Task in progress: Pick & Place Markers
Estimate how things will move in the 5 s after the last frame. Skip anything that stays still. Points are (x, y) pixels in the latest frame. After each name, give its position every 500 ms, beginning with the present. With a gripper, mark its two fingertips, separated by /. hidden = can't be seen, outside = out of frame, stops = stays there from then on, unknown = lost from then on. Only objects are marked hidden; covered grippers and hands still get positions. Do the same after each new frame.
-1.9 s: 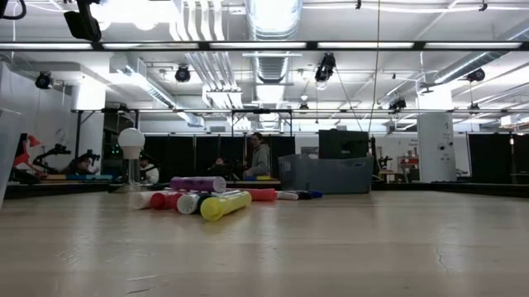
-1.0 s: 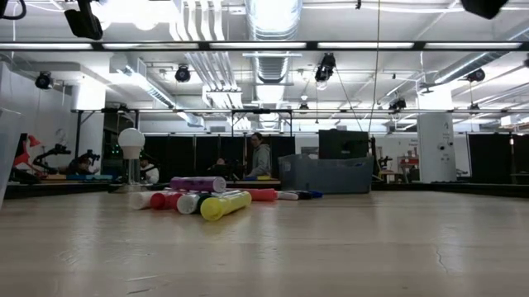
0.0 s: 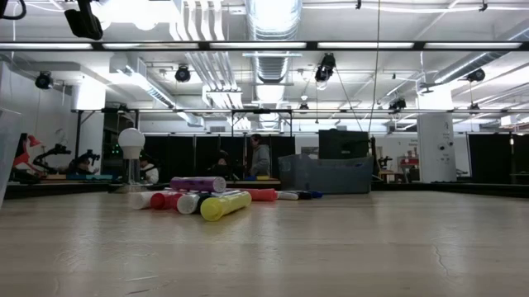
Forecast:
purple highlighter: (198, 184) (198, 184) (198, 184) (198, 184) (198, 184) (199, 184) (201, 183) (232, 128) (284, 46) (297, 18) (297, 16)
yellow highlighter: (226, 205) (226, 205) (226, 205) (226, 205) (226, 205) (236, 206) (253, 206) (281, 208) (313, 209) (342, 208) (369, 208)
black-capped marker: (217, 202) (217, 202) (217, 202) (217, 202) (217, 202) (225, 202) (239, 203) (262, 203) (289, 204) (314, 204) (339, 204)
robot's left gripper: outside outside (167, 1)/outside (200, 49)/(194, 38) (208, 126)/(191, 124) (203, 177)/(183, 180) (200, 188)/(196, 189) (229, 132)/(226, 132) (290, 35)/(290, 32) (299, 20)/(298, 17) (299, 20)/(298, 16)
robot's right gripper: outside (471, 35)/(493, 55) (440, 59)/(453, 75) (446, 56)/(450, 72) (442, 62)/(446, 76) (439, 63)/(443, 76) (438, 63)/(443, 77) (411, 44)/(413, 60) (360, 6)/(362, 26) outside/(328, 14) outside/(311, 4)

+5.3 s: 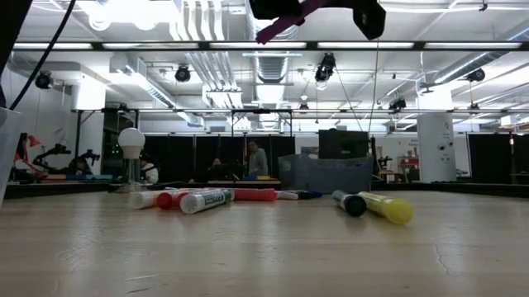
yellow highlighter: (386, 208) (375, 208) (364, 208) (355, 208) stops
black-capped marker: (350, 204) (340, 204) (330, 204) (320, 204) (315, 204) (322, 204) (328, 204) stops
robot's left gripper: (297, 21)/(296, 17) (300, 20)/(299, 16) (300, 20)/(299, 16) (299, 18)/(299, 15) (300, 20)/(299, 17) (300, 20)/(299, 17) (299, 21)/(298, 17) (291, 29)/(290, 20) (290, 20)/(289, 12) (284, 20)/(282, 11) (283, 20)/(282, 11)
robot's right gripper: outside/(311, 0) outside/(314, 9) outside/(314, 13) outside/(311, 5) outside/(310, 15) outside/(309, 16) (307, 6)/(308, 13) (327, 18)/(329, 26) outside outside outside

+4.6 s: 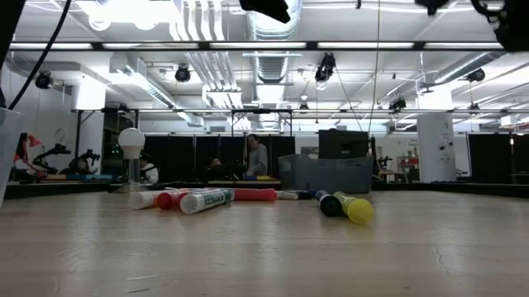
lavender highlighter: (198, 194) (198, 194) (198, 194) (198, 194) (198, 194) (198, 194) (198, 194) (199, 193) (208, 176) (265, 58) (277, 1)
robot's left gripper: (284, 20)/(282, 10) (283, 20)/(282, 11) (281, 22)/(279, 13) (261, 47)/(259, 39) (229, 105)/(227, 102) (192, 165)/(183, 166) (189, 185)/(180, 187) (189, 193)/(185, 194) (197, 179)/(195, 179) (258, 56)/(258, 53) outside
robot's right gripper: outside outside outside outside (447, 20)/(461, 45) (423, 14)/(434, 39) (417, 17)/(428, 41) (409, 24)/(421, 47) (396, 20)/(407, 44) outside/(356, 18) outside/(315, 3)

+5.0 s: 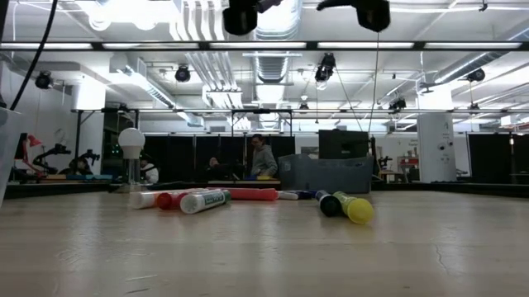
robot's left gripper: outside outside outside (273, 20)/(276, 3) (271, 22)/(273, 6) (259, 31)/(261, 16) (252, 36)/(253, 21) (250, 60)/(249, 49) (248, 127)/(247, 123) (238, 171)/(236, 170) (230, 198)/(227, 198)
robot's right gripper: outside/(318, 6) outside/(304, 6) outside outside outside outside outside outside/(461, 14) outside outside outside

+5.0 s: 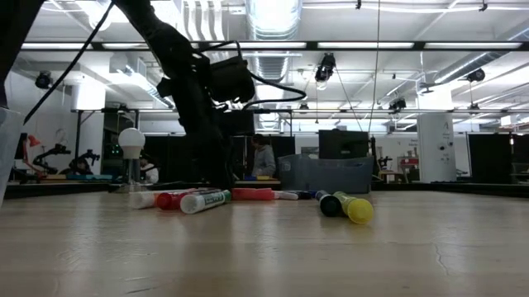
pinkish-red highlighter: (236, 194) (239, 184) (284, 30) hidden hidden hidden hidden (405, 3) hidden hidden hidden
robot's left gripper: (230, 198)/(227, 198) (235, 183)/(235, 182) (289, 28)/(290, 24) outside outside outside outside outside stops
robot's right gripper: outside outside outside outside outside outside outside (372, 15)/(376, 19) outside outside outside

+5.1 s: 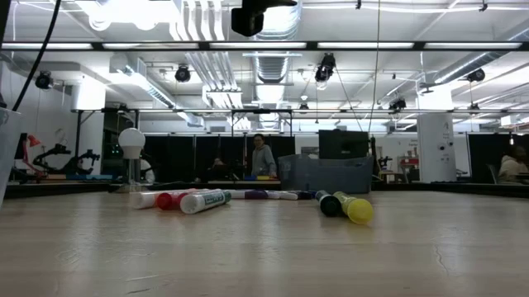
orange highlighter: (160, 199) (160, 199) (160, 199) (160, 199) (160, 199) (160, 199) (157, 199) (153, 198) (151, 194) (170, 167) (196, 113)
robot's left gripper: (293, 1)/outside (290, 5)/outside (290, 5)/outside (291, 7)/outside (271, 64)/(278, 40) (227, 124)/(237, 108) (172, 176)/(182, 168) (165, 198)/(176, 194) (168, 199)/(170, 198) (183, 170)/(185, 168) (224, 113)/(226, 110)
robot's right gripper: outside outside outside outside outside outside outside outside outside (505, 18)/outside (466, 19)/(502, 43)

